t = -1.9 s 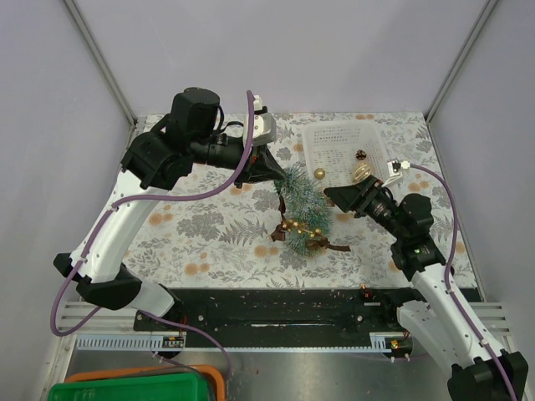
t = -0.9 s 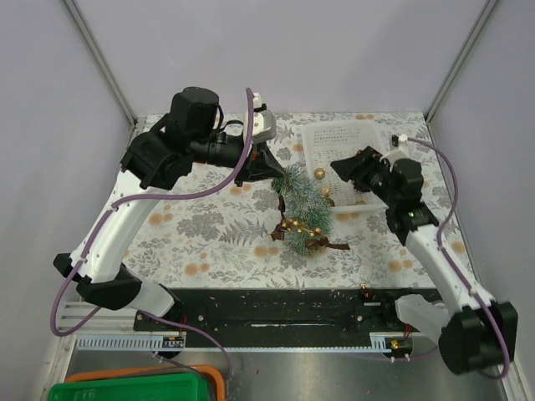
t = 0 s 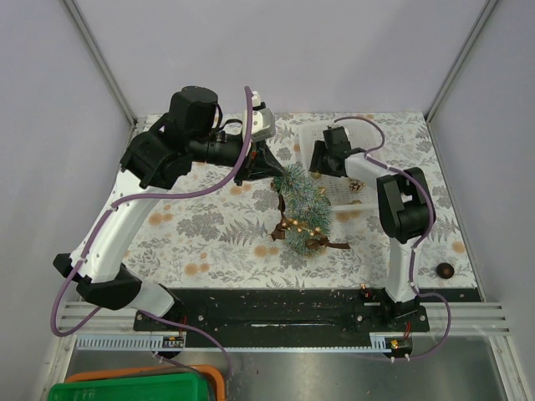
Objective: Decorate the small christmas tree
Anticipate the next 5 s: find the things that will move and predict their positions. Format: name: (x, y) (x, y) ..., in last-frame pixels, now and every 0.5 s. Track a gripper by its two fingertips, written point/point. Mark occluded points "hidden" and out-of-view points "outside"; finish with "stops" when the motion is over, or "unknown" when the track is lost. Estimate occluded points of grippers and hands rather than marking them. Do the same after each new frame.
small gold bauble: (316, 174) hidden hidden (348, 165) (344, 185) (339, 205) (341, 211) (339, 214) (338, 215) (342, 209) (340, 204)
robot's right gripper: (312, 169)/(327, 172) (316, 176)/(327, 177) (332, 150)/(343, 152) (340, 183)/(349, 182) (331, 215)/(339, 211) (331, 217)/(339, 214) (333, 215)/(342, 212) (332, 220)/(340, 216) (331, 220)/(338, 215) (335, 214)/(343, 210) (335, 208)/(343, 203)

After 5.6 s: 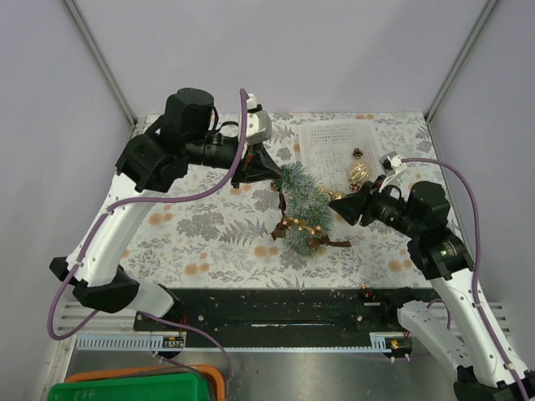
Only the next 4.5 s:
small gold bauble: (338, 198) (336, 208) (335, 219) (336, 220) (339, 208) (341, 201) (337, 201) (344, 231) hidden hidden
robot's left gripper: (283, 175)/(283, 175) (284, 176)/(284, 176) (284, 176)/(284, 176) (284, 175)/(284, 175) (284, 176)/(284, 176) (287, 178)/(287, 178) (287, 178)/(287, 178) (287, 178)/(287, 178) (287, 178)/(287, 178) (261, 132)/(274, 161)
robot's right gripper: (331, 202)/(339, 198) (331, 211)/(339, 208) (330, 228)/(337, 223) (329, 226)/(335, 220) (334, 212)/(342, 207) (333, 205)/(341, 199) (330, 206)/(341, 203) (329, 210)/(343, 205) (332, 208)/(348, 205) (332, 187)/(356, 187)

